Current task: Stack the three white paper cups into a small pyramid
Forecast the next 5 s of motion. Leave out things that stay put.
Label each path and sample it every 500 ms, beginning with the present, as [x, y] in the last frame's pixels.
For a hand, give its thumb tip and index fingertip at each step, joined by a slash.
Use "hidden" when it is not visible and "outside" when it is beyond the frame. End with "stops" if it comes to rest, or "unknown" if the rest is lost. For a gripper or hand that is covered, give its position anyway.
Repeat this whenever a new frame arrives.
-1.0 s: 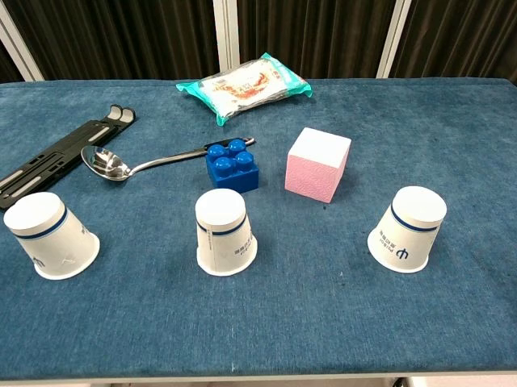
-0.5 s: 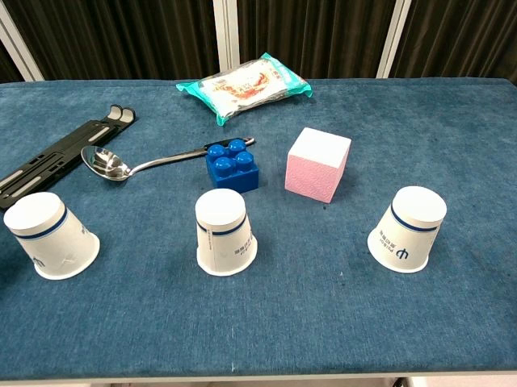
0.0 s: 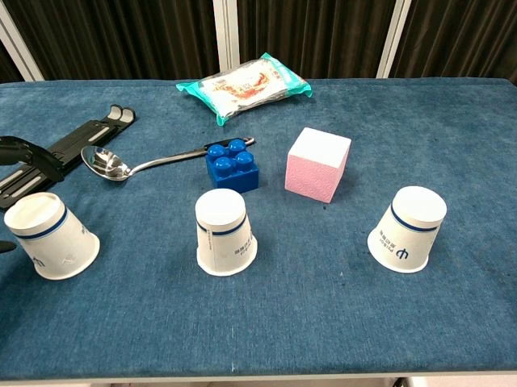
white paper cup: [53, 236] [60, 233] [80, 225] [120, 224] [156, 230] [167, 233] stops
white paper cup: [407, 230] [407, 230] [407, 230] [407, 230] [407, 230] [407, 230] [407, 230] [407, 230] [408, 227] [325, 128] [196, 147]
left hand: [15, 246]/[61, 179] [29, 242]/[70, 188] [51, 232]/[84, 186] [94, 229]/[125, 185] [133, 235]/[164, 191] [139, 248]/[177, 186] [55, 212]/[94, 136] outside outside outside outside
right hand: outside outside outside outside outside outside [515, 185]/[462, 117] [467, 218]/[400, 152] [435, 231]/[389, 200] [360, 127]/[309, 83] [220, 136]/[164, 105]

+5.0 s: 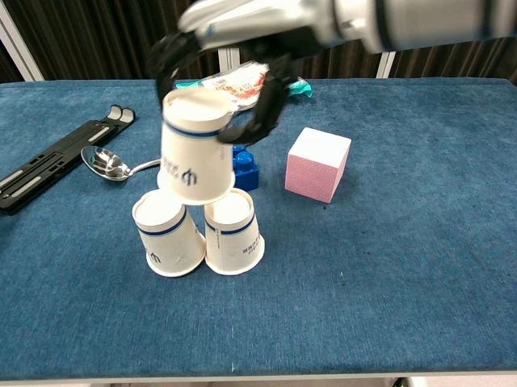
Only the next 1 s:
white paper cup: [196, 147] [170, 172] [165, 177]
right hand: [220, 136]/[164, 105] [185, 164]/[120, 128] [266, 89]/[197, 29]

